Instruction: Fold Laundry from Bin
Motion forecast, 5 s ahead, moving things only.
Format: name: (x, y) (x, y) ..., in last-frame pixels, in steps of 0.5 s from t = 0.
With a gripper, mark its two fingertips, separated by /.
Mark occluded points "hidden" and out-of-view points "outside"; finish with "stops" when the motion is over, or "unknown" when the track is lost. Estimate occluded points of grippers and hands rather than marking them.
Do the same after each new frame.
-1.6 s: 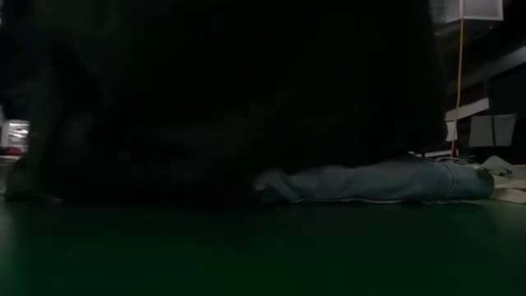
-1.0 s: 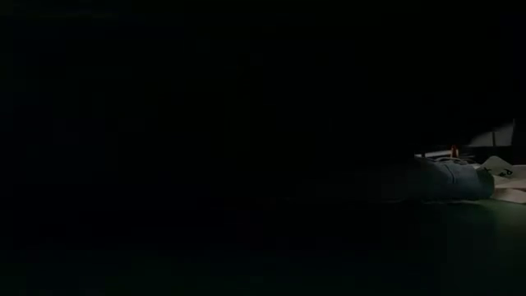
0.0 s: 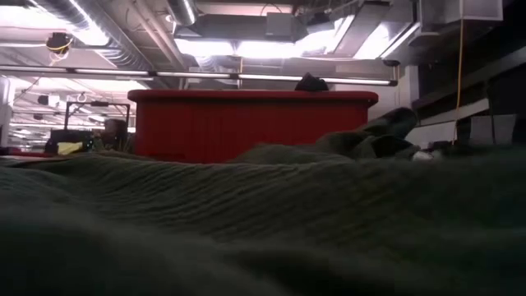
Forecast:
dark green button-up shirt: (267, 210) (267, 210) (267, 210) (267, 210) (267, 210) (267, 210) (268, 209) (271, 203) (273, 198) (271, 193) (266, 183)
left gripper: outside outside (169, 98)/(175, 95) (141, 86)/(146, 83) (127, 87)/(132, 84) (127, 87)/(132, 83) (124, 101)/(131, 97) (105, 156)/(120, 153) (89, 165)/(101, 163) (109, 136)/(116, 134) (132, 77)/(138, 74)
right gripper: outside outside (301, 47)/(316, 39) (302, 107)/(311, 107) (305, 140)/(312, 143) (316, 151)/(324, 152) (313, 126)/(319, 127) (308, 78)/(314, 79) (310, 60)/(315, 60) (329, 56)/(334, 57) (340, 52)/(345, 53)

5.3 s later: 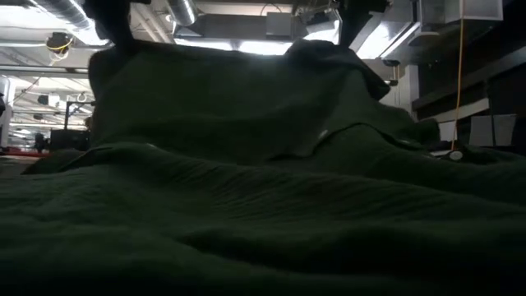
dark green button-up shirt: (263, 177) (260, 169) (261, 172) (263, 181) (264, 178) (264, 173) (265, 177) (267, 187) (270, 197) (271, 201) (272, 202)
left gripper: (125, 52)/(131, 49) (108, 33)/(116, 31) (102, 50)/(110, 49) (114, 85)/(120, 83) (117, 75)/(124, 74) (95, 68)/(103, 67) (71, 76)/(80, 74) (52, 95)/(61, 92) (34, 114)/(43, 110) (66, 137)/(76, 133) (95, 159)/(105, 156)
right gripper: (340, 49)/(346, 50) (341, 48)/(347, 49) (343, 59)/(349, 60) (344, 73)/(350, 74) (347, 73)/(353, 73) (364, 67)/(371, 68) (381, 67)/(394, 67) (394, 74)/(414, 73) (407, 82)/(434, 80) (404, 112)/(429, 112) (408, 145)/(425, 146)

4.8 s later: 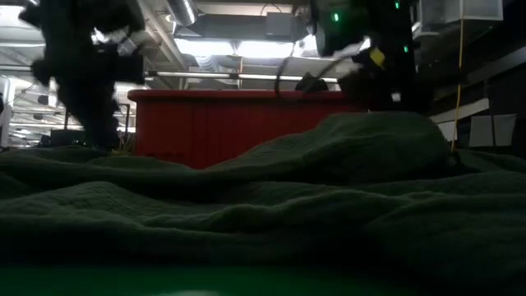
left gripper: (105, 153)/(115, 150) (80, 168)/(90, 165) (75, 170)/(84, 168) (96, 162)/(104, 160) (106, 167)/(115, 164) (101, 172)/(110, 170) (87, 181)/(95, 180) (75, 180)/(83, 178) (86, 165)/(93, 164) (97, 151)/(104, 150) (103, 149)/(110, 147)
right gripper: (396, 140)/(415, 141) (426, 153)/(441, 153) (442, 150)/(455, 150) (430, 139)/(442, 139) (410, 147)/(424, 147) (415, 150)/(427, 150) (420, 153)/(432, 153) (439, 167)/(450, 167) (438, 160)/(448, 160) (436, 153)/(446, 153) (435, 150)/(445, 150)

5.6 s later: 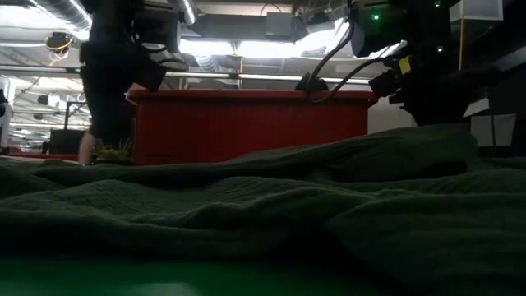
dark green button-up shirt: (275, 206) (275, 206) (275, 206) (275, 206) (275, 206) (275, 206) (275, 206) (276, 206) (278, 206) (278, 207) (272, 172)
left gripper: (104, 155)/(113, 152) (92, 122)/(98, 121) (56, 109)/(62, 107) (20, 96)/(27, 94) (1, 110)/(2, 106) outside outside outside outside outside outside
right gripper: (434, 151)/(444, 151) (431, 149)/(443, 149) (423, 126)/(436, 123) (414, 103)/(429, 98) (399, 110)/(418, 94) (417, 47)/(452, 43) outside outside outside outside outside

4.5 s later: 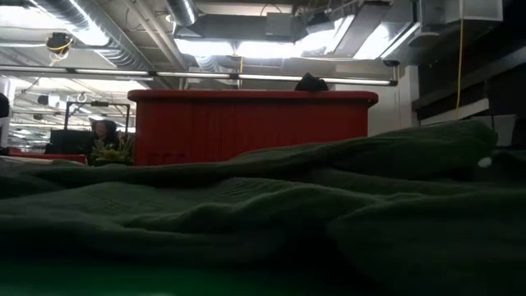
dark green button-up shirt: (278, 207) (271, 169) (264, 131) (279, 144) (289, 163) (284, 169) (284, 173) stops
left gripper: outside outside outside outside (20, 148)/(29, 145) (53, 153)/(63, 150) (62, 159)/(72, 156) (59, 157)/(72, 152) (76, 127)/(86, 121) (138, 110)/(145, 104) (183, 126)/(190, 122)
right gripper: outside outside outside outside (462, 98)/(474, 98) (457, 129)/(469, 129) (460, 136)/(473, 136) (459, 138)/(478, 138) (452, 134)/(485, 135) (448, 132)/(487, 134) (445, 125)/(489, 129)

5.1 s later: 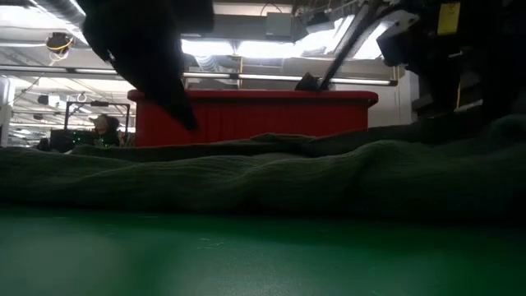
left gripper: (191, 131)/(197, 127) (220, 149)/(226, 146) (225, 146)/(231, 143) (215, 87)/(221, 84) (186, 44)/(192, 39) (151, 27)/(162, 24) (84, 44)/(95, 41) (34, 116)/(46, 111) (21, 171)/(36, 165) (16, 200)/(33, 194) (0, 199)/(13, 194)
right gripper: (444, 123)/(489, 127) (404, 89)/(444, 94) (332, 104)/(348, 115) (334, 136)/(350, 151) (334, 125)/(344, 150) (336, 92)/(348, 105) (372, 79)/(409, 84) outside outside outside outside

